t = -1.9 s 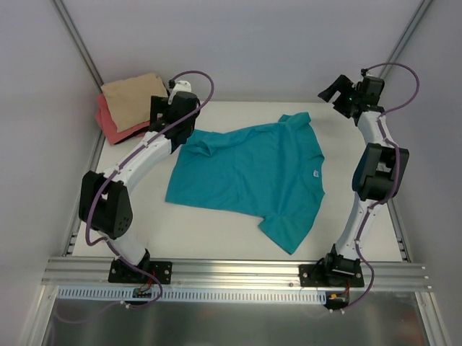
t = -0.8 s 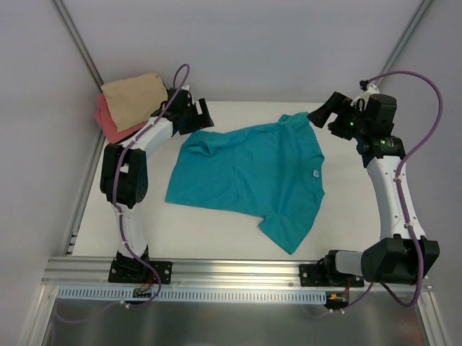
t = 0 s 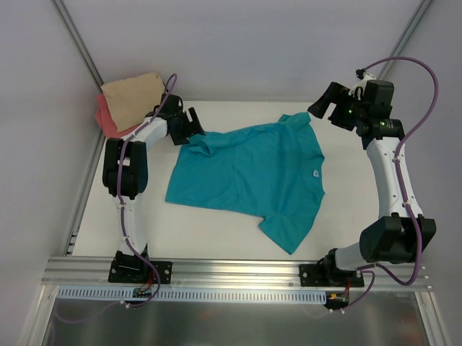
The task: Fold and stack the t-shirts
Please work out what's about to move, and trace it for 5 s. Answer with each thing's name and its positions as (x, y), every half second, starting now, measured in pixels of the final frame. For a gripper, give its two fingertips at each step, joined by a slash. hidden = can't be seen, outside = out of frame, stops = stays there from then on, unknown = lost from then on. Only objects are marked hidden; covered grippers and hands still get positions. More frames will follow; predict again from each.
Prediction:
teal t-shirt: (256, 175) (256, 175) (255, 174) (254, 170) (251, 167) (250, 167) (250, 167) (250, 168) (248, 170) (247, 172) (247, 174)
robot's left gripper: (189, 142)/(204, 134) (195, 146)/(203, 141) (200, 146)/(201, 146) (201, 108)/(201, 108) (191, 116)/(209, 107) (187, 138)/(206, 129) (172, 173)/(194, 164) (179, 178)/(201, 169) (184, 169)/(204, 161) (181, 178)/(203, 172) (180, 204)/(204, 200)
robot's right gripper: (309, 109)/(330, 117) (310, 109)/(331, 118) (313, 109)/(334, 119) (312, 110)/(332, 119) (313, 109)/(332, 119) (309, 115)/(328, 125) (294, 147)/(312, 157) (290, 143)/(308, 153) stops

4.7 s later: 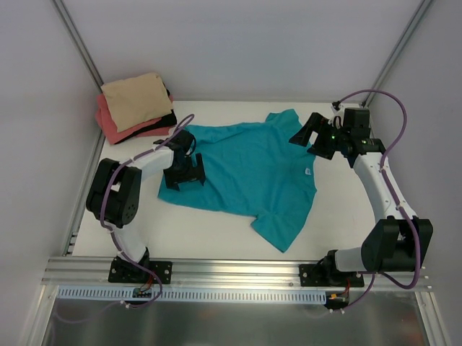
teal t-shirt: (247, 172) (247, 176) (246, 179) (246, 180) (246, 179) (244, 179) (243, 178) (242, 177) (247, 178) (254, 178) (261, 178)
robot's left gripper: (179, 189)/(202, 184) (181, 196)/(205, 191) (156, 149)/(177, 139) (173, 154)/(184, 148) (173, 147)/(184, 141) (166, 135)/(177, 130) (159, 116)/(172, 110) (150, 96)/(165, 89) (151, 100)/(166, 92) (153, 98)/(168, 91) (158, 101)/(172, 94)
robot's right gripper: (290, 140)/(308, 150) (289, 142)/(306, 152) (290, 139)/(307, 149) (292, 137)/(310, 146) (292, 134)/(310, 144) (291, 136)/(309, 146) (284, 148)/(301, 158) (268, 157)/(283, 169) (303, 160)/(321, 173) (319, 162)/(337, 176) (291, 134)/(307, 148)

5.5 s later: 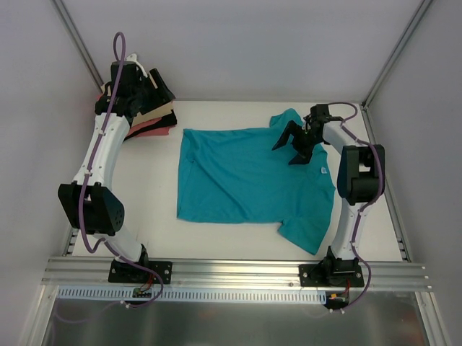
teal t-shirt: (262, 178) (263, 178) (273, 179) stops
robot's left gripper: (158, 104)/(173, 97) (159, 105)/(174, 97) (159, 105)/(174, 97) (171, 127)/(191, 118) (191, 153)/(209, 143) (186, 190)/(206, 180) (192, 152)/(212, 143) (202, 134)/(219, 123) (215, 149)/(231, 137) (200, 146)/(218, 138) (188, 133)/(207, 125)
robot's right gripper: (274, 149)/(289, 163) (278, 157)/(296, 169) (291, 160)/(309, 172) (297, 149)/(316, 162) (312, 152)/(331, 167) (313, 192)/(334, 207) (317, 156)/(337, 171) (303, 128)/(318, 142) (299, 140)/(313, 155) stops

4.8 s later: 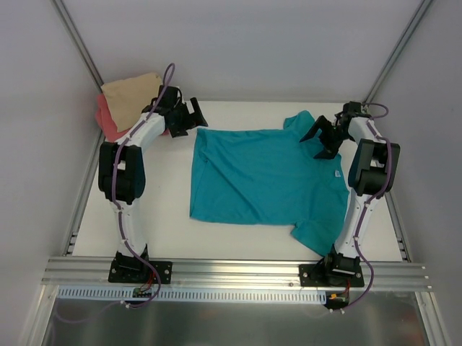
teal t-shirt: (275, 180) (275, 180) (275, 180) (275, 180) (275, 180) (275, 180) (272, 177) (266, 171) stops
robot's left gripper: (188, 134)/(207, 125) (190, 137)/(208, 128) (200, 134)/(207, 130) (201, 135)/(208, 132) (197, 136)/(204, 132) (200, 133)/(203, 131) (201, 124)/(201, 124) (191, 115)/(207, 105) (180, 166)/(198, 154) (176, 200)/(195, 187) (177, 195)/(195, 184)
robot's right gripper: (301, 142)/(315, 157) (302, 141)/(316, 156) (303, 143)/(317, 158) (303, 144)/(317, 159) (303, 144)/(317, 159) (303, 145)/(317, 160) (303, 145)/(318, 160) (303, 145)/(318, 160) (301, 148)/(315, 163) stops

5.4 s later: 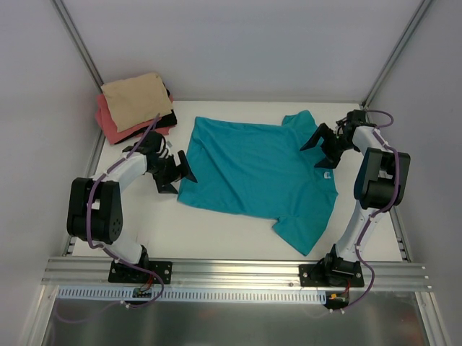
teal t-shirt: (266, 172) (266, 172) (266, 173) (266, 173) (265, 175) (263, 179) (262, 180) (262, 180) (262, 184) (262, 188) (262, 189)
robot's left gripper: (178, 191)/(196, 181) (188, 191)/(194, 188) (190, 193)/(191, 192) (186, 194)/(187, 194) (183, 204)/(183, 204) (170, 222)/(189, 213) (177, 166)/(197, 157) (189, 151)/(208, 141) (191, 148)/(209, 138) stops
robot's right gripper: (301, 150)/(315, 165) (301, 150)/(315, 166) (302, 150)/(316, 166) (302, 150)/(316, 166) (302, 150)/(316, 165) (302, 149)/(316, 164) (309, 113)/(322, 129) (298, 121)/(305, 140) (298, 138)/(307, 155) (307, 127)/(319, 144) (311, 122)/(321, 139)

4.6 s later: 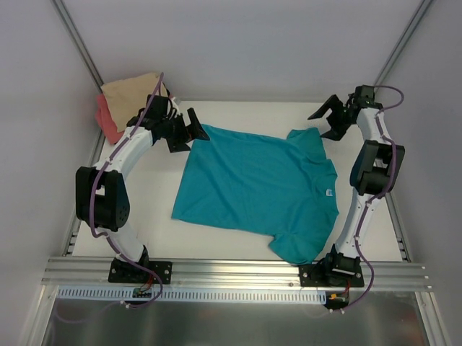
robot's left gripper: (191, 148)/(209, 138) (189, 145)/(208, 135) (190, 144)/(209, 133) (190, 142)/(209, 132) (190, 142)/(209, 132) (190, 143)/(209, 133) (189, 145)/(208, 136) (191, 141)/(209, 131) (191, 141)/(210, 130) (194, 134)/(211, 126) (193, 124)/(209, 117)
robot's right gripper: (309, 120)/(321, 136) (311, 122)/(320, 139) (319, 120)/(327, 138) (324, 117)/(329, 136) (316, 115)/(320, 132) (310, 128)/(311, 131) (311, 132)/(311, 132) (322, 132)/(322, 132) (322, 133)/(322, 133) (322, 136)/(322, 136) (321, 139)/(321, 139)

